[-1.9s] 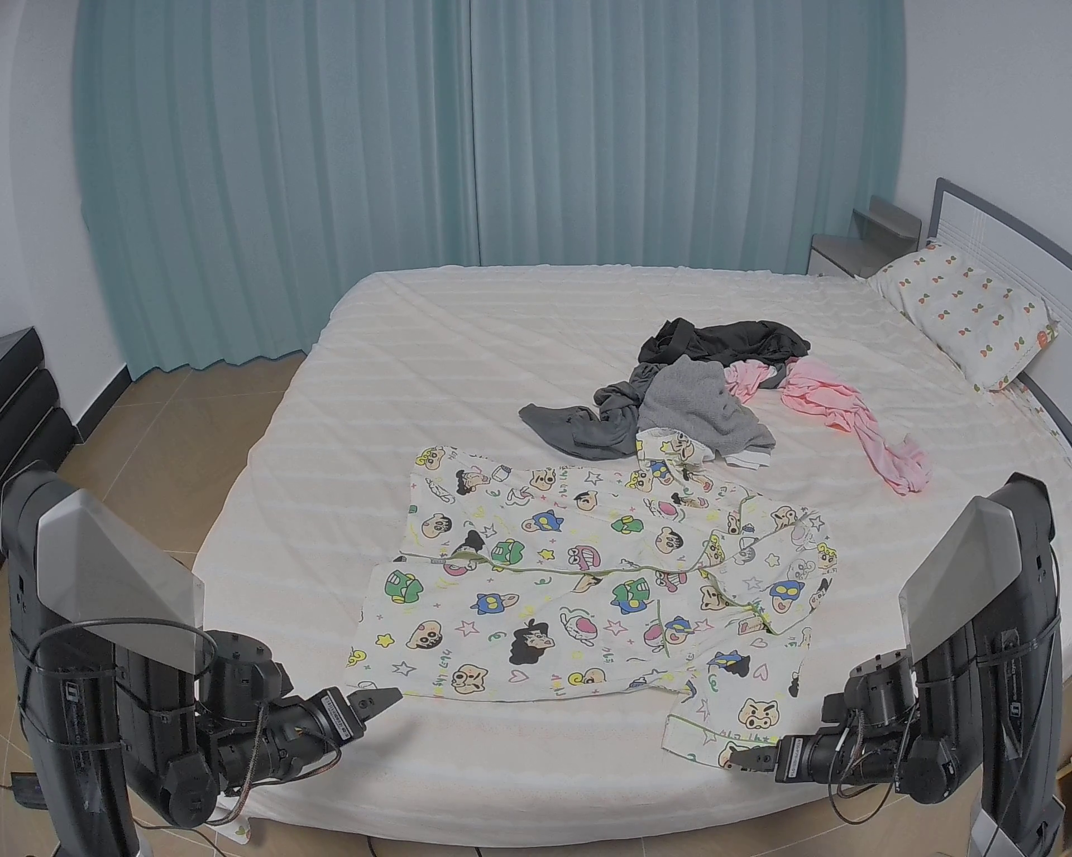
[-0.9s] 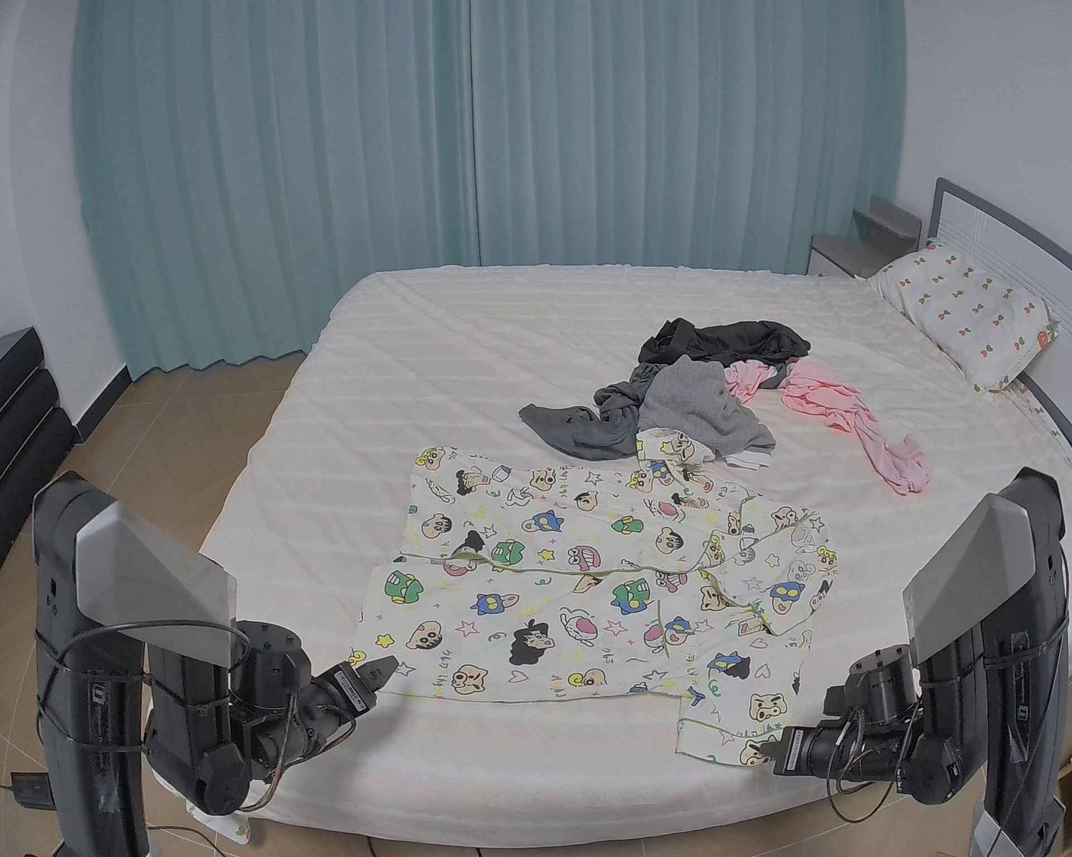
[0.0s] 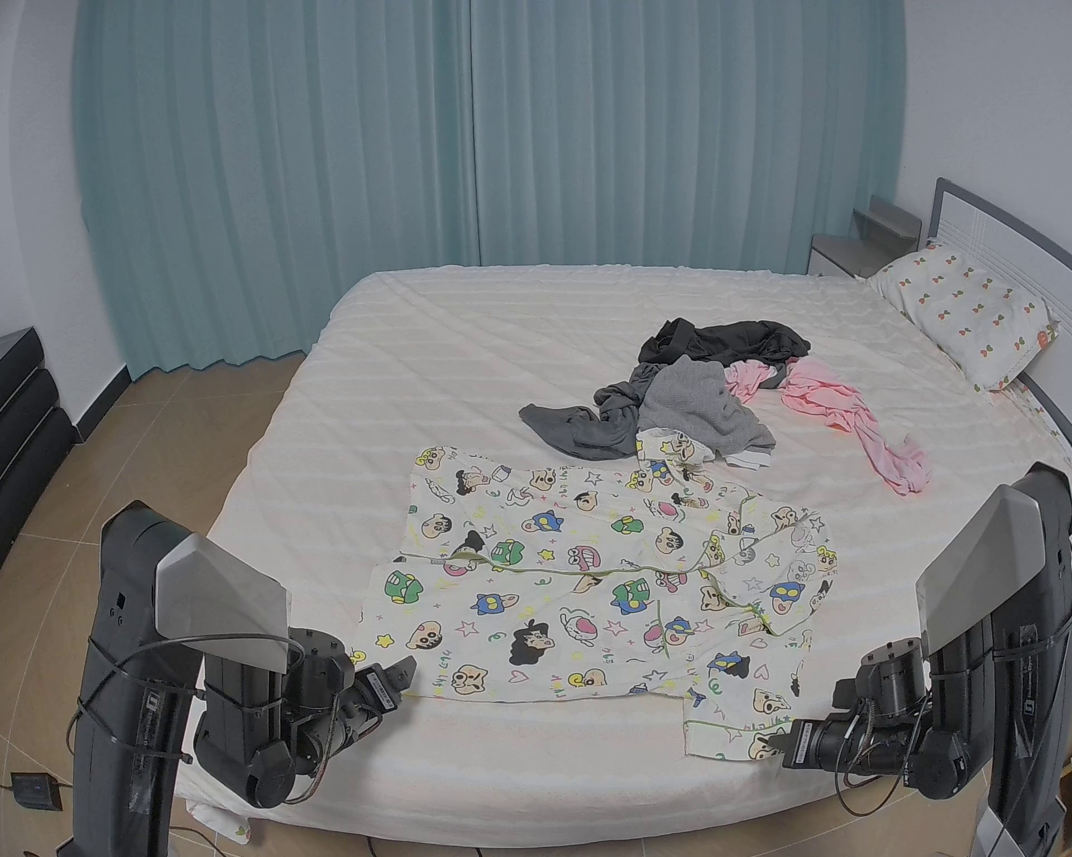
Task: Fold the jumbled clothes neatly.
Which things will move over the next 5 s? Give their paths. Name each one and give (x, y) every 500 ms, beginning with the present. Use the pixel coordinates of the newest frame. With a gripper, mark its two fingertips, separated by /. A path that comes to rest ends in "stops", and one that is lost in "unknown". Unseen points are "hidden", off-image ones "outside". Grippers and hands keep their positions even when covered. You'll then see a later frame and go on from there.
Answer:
white cartoon-print pajama shirt: (606, 591) (606, 591) (606, 591) (606, 591) (606, 591) (606, 591) (598, 604) (592, 618) (590, 627) (589, 633) (588, 639)
robot's left gripper: (346, 684)/(409, 661) (371, 666)/(377, 664) (359, 682)/(362, 682) (339, 692)/(401, 679) (358, 684)/(409, 674) (376, 685)/(380, 684) (363, 713)/(366, 712) (355, 755)/(358, 755) (356, 758)/(359, 759) (342, 784)/(346, 784) (339, 792)/(342, 792)
robot's right gripper: (773, 741)/(775, 741) (771, 741)/(774, 741) (774, 737)/(777, 737) (774, 736)/(776, 736) (773, 735)/(776, 736) (777, 744)/(780, 744) (784, 755)/(787, 755) (790, 775)/(793, 775) (794, 798)/(797, 797) (801, 815)/(804, 814) (808, 825)/(811, 824)

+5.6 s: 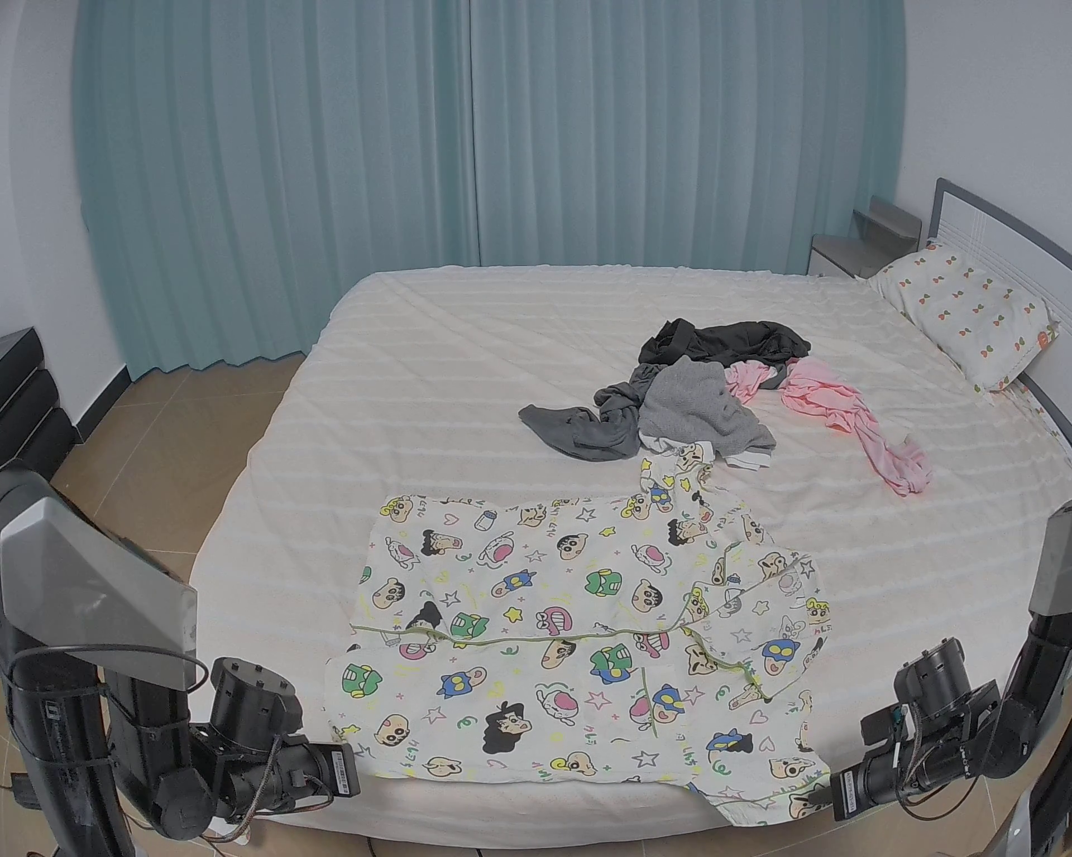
robot's left gripper: (344, 752)/(347, 752) (331, 695)/(335, 695) (310, 709)/(314, 709) (307, 717)/(311, 717) (333, 679)/(337, 679) (346, 664)/(349, 664) (363, 652)/(367, 651) (362, 632)/(365, 631) (367, 638)/(370, 637) (368, 642)/(371, 642) (337, 648)/(404, 625)
robot's right gripper: (812, 794)/(816, 792) (838, 733)/(841, 731) (867, 753)/(869, 752) (880, 753)/(883, 751) (867, 741)/(869, 740) (844, 715)/(847, 714) (822, 672)/(825, 672) (801, 655)/(804, 655) (803, 631)/(805, 632) (794, 620)/(796, 621) (761, 605)/(815, 626)

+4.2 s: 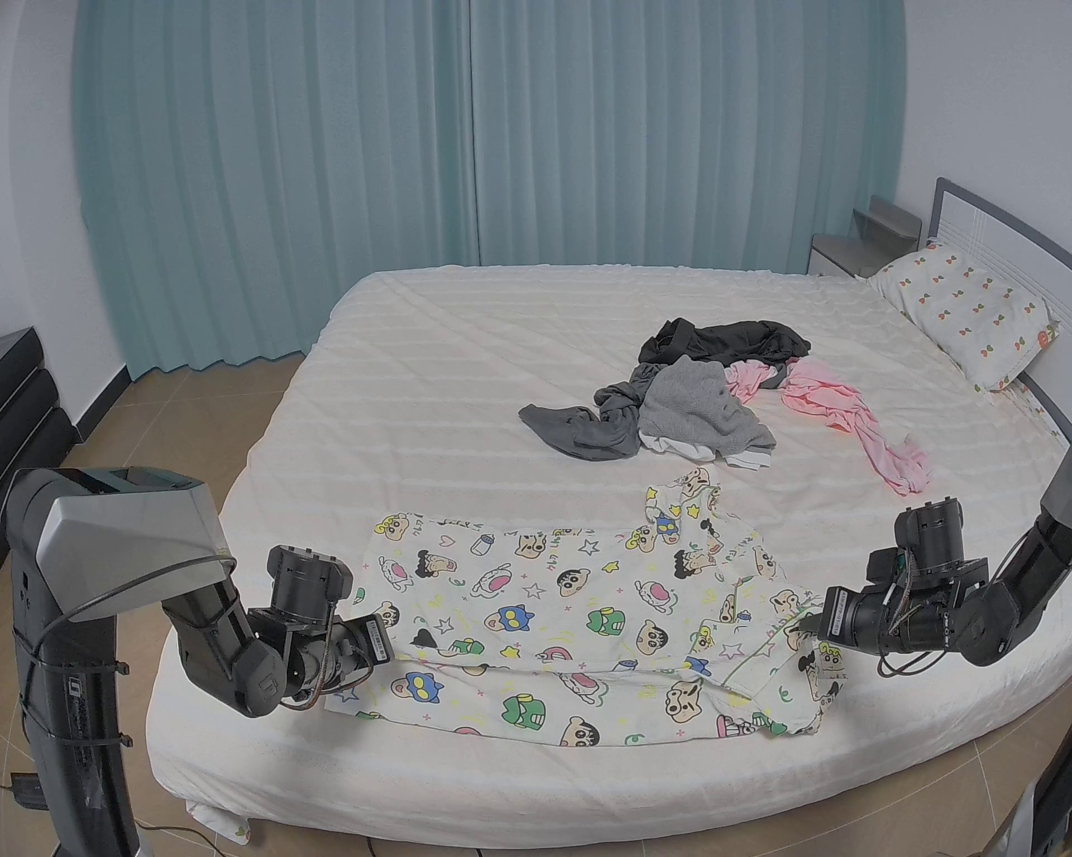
robot's left gripper: (368, 640)/(371, 639) (364, 644)/(380, 639) (323, 640)/(389, 614) (321, 659)/(368, 605) (324, 677)/(364, 621) (325, 688)/(366, 633) stops
robot's right gripper: (801, 623)/(804, 623) (786, 620)/(793, 622) (769, 590)/(821, 621) (746, 622)/(797, 668) (730, 643)/(777, 685) (730, 642)/(775, 684) (752, 668)/(755, 671) (760, 649)/(762, 651) (762, 643)/(765, 645) (754, 647)/(773, 661) (719, 645)/(771, 682)

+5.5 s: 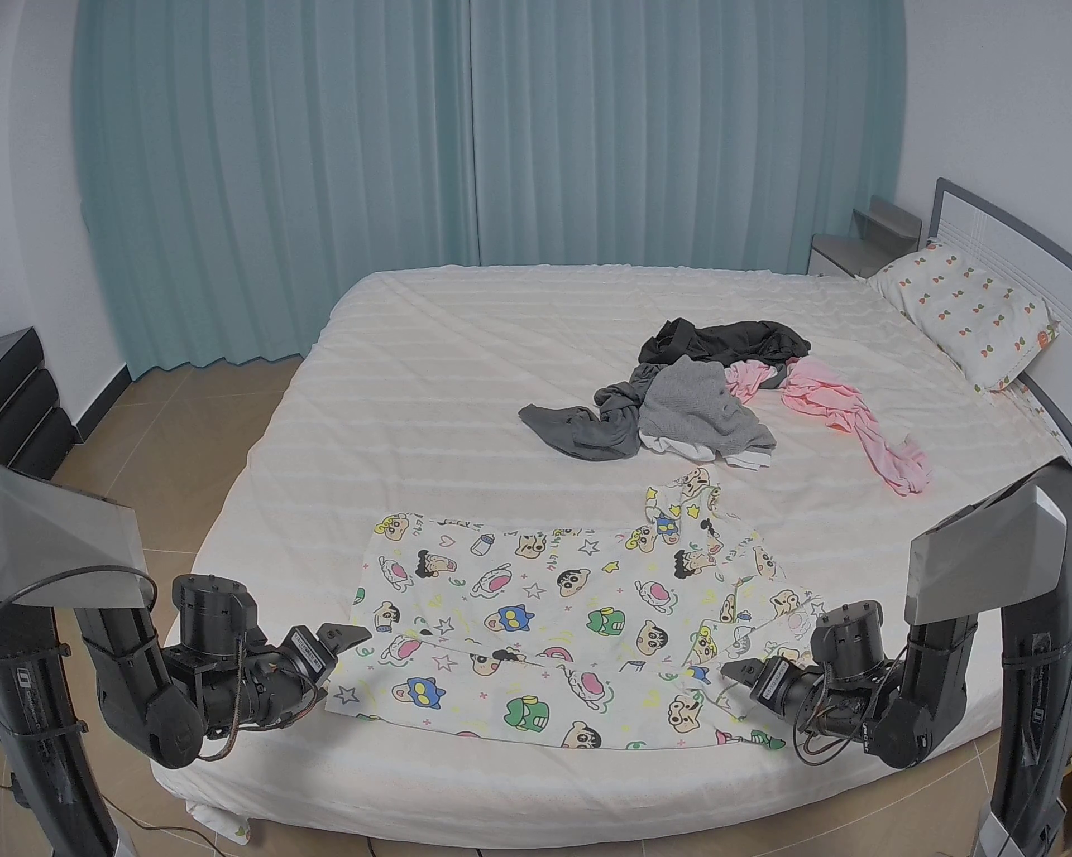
robot's right gripper: (729, 667)/(780, 702) (735, 662)/(769, 687) (757, 676)/(760, 678) (763, 663)/(765, 664) (766, 649)/(768, 650) (765, 619)/(768, 620) (764, 623)/(767, 624) (769, 668)/(773, 669) (781, 676)/(784, 677) (788, 646)/(837, 662) (778, 663)/(824, 674)

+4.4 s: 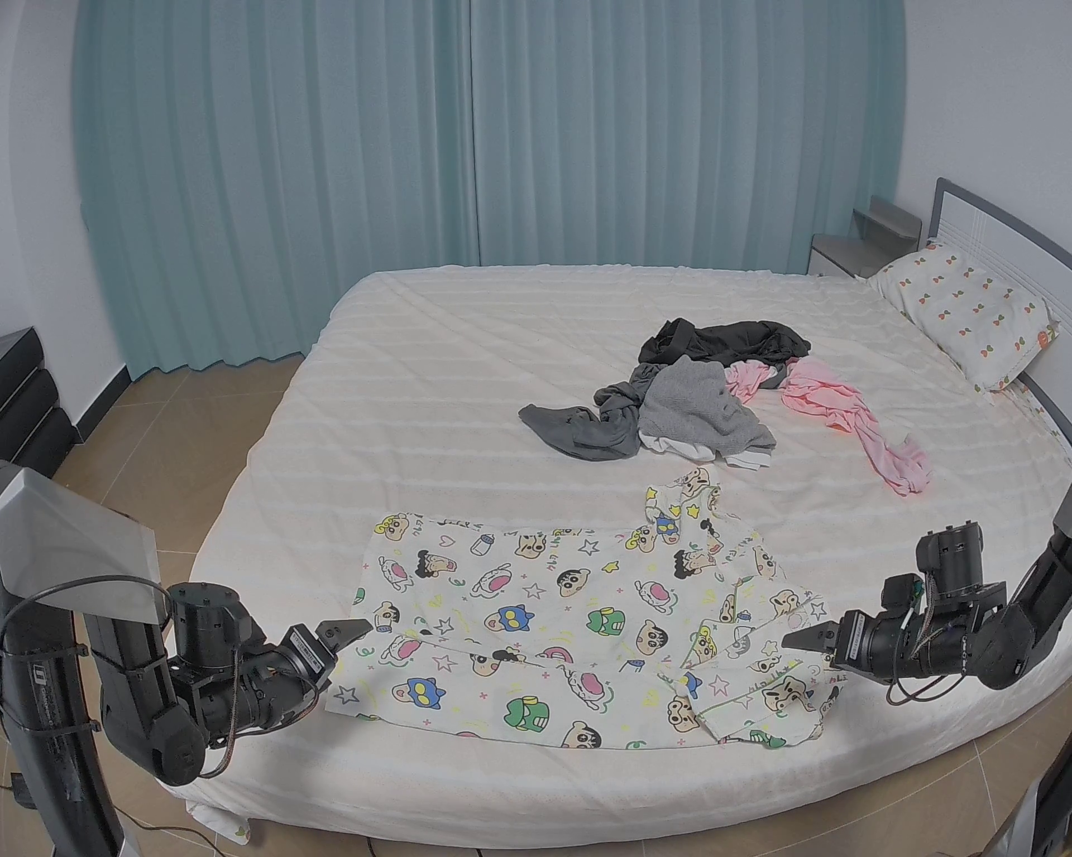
robot's right gripper: (785, 642)/(834, 662) (780, 661)/(827, 672) (767, 666)/(811, 676) (792, 669)/(795, 670) (784, 673)/(786, 674) (781, 673)/(784, 674) (784, 712)/(787, 713) (755, 697)/(817, 709) (684, 673)/(750, 688) (611, 669)/(679, 684) (589, 682)/(658, 695)

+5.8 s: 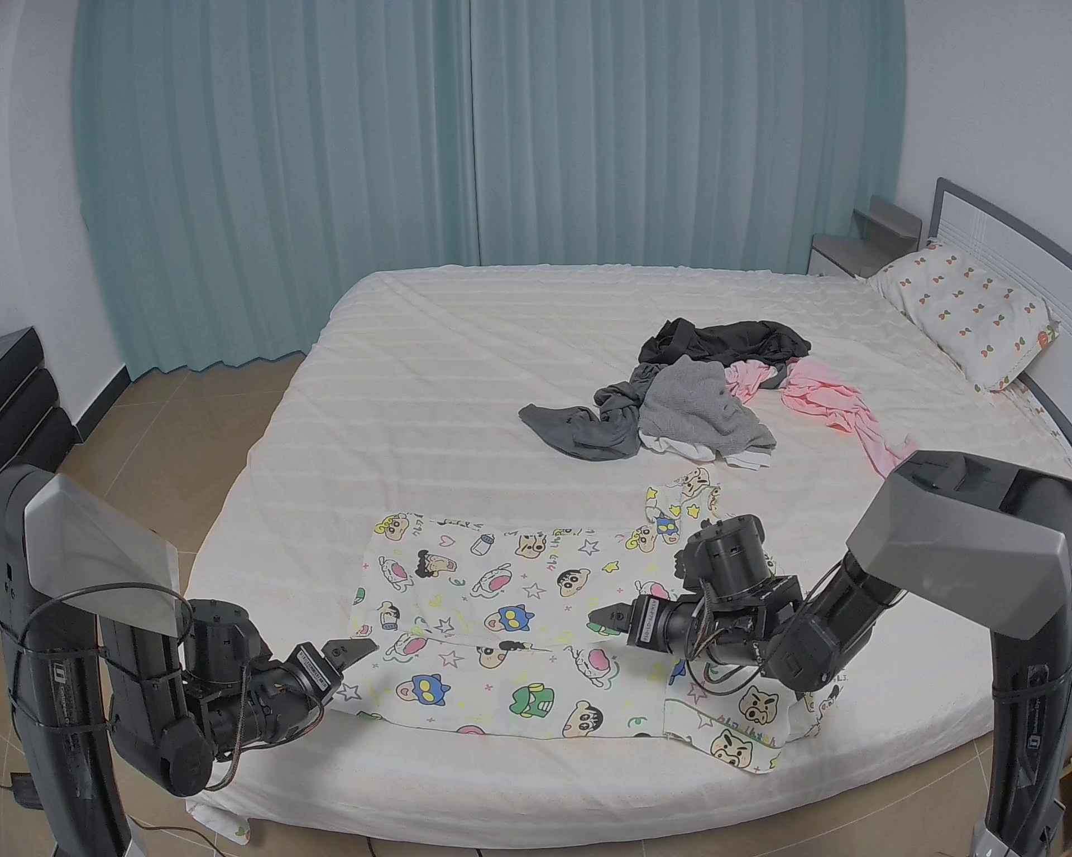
robot's right gripper: (603, 612)/(668, 631) (623, 627)/(687, 640) (744, 651)/(792, 645) (774, 712)/(813, 691) (766, 721)/(789, 706) (778, 704)/(780, 704) (777, 673)/(778, 672) (781, 657)/(783, 657) (790, 642)/(792, 642) (778, 645)/(804, 647) (774, 613)/(811, 613)

